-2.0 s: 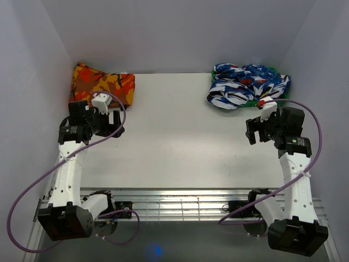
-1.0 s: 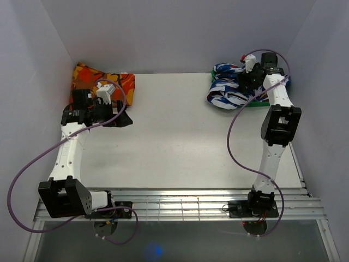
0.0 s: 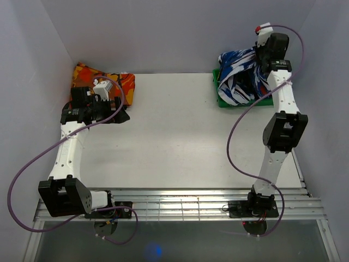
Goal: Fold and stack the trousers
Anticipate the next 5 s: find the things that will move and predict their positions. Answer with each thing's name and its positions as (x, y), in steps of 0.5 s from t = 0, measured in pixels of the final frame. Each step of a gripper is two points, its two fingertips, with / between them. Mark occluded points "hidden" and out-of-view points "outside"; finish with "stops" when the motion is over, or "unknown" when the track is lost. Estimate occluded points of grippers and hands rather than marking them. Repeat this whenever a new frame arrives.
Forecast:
blue patterned trousers: (245, 77) (252, 40) (213, 48) (193, 94) (207, 36) (192, 44) (137, 83) (123, 89) (176, 121) (195, 136) (203, 139)
robot's left gripper: (115, 117)/(129, 117) (106, 113)/(120, 110) (105, 107)/(117, 104) (113, 119)/(124, 120) (113, 114)/(123, 115) (112, 111)/(123, 112) (98, 108)/(109, 105) (86, 105)/(98, 102) (112, 118)/(124, 122) (124, 127)/(135, 132) (130, 120)/(142, 123)
robot's right gripper: (260, 56)/(261, 55) (274, 1)/(275, 1) outside (208, 48)/(208, 48) outside outside (133, 20)/(133, 20) (145, 44)/(146, 44) (218, 99)/(218, 98) (234, 142)/(241, 126) (251, 154)/(262, 140)

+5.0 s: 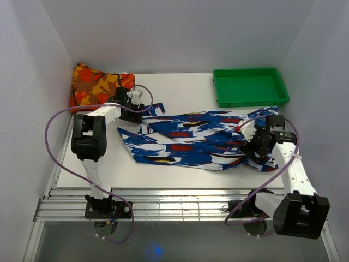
blue patterned trousers: (203, 139) (203, 140) (195, 143) (183, 145) stops
robot's left gripper: (131, 120)/(142, 123) (138, 122)/(139, 123) (113, 126)/(113, 126) (100, 121)/(100, 121) (101, 123)/(101, 123) (113, 121)/(123, 127) (99, 137)/(111, 141) (104, 135)/(104, 135) (85, 124)/(85, 124) (81, 131)/(81, 131) (83, 133)/(83, 133)
robot's right gripper: (250, 157)/(260, 143) (247, 127)/(260, 115) (263, 134)/(279, 132) (249, 127)/(262, 128) (259, 138)/(259, 138) (265, 134)/(278, 135) (238, 129)/(250, 129) (243, 131)/(243, 131) (265, 126)/(268, 126) (240, 125)/(250, 125) (238, 116)/(247, 116)

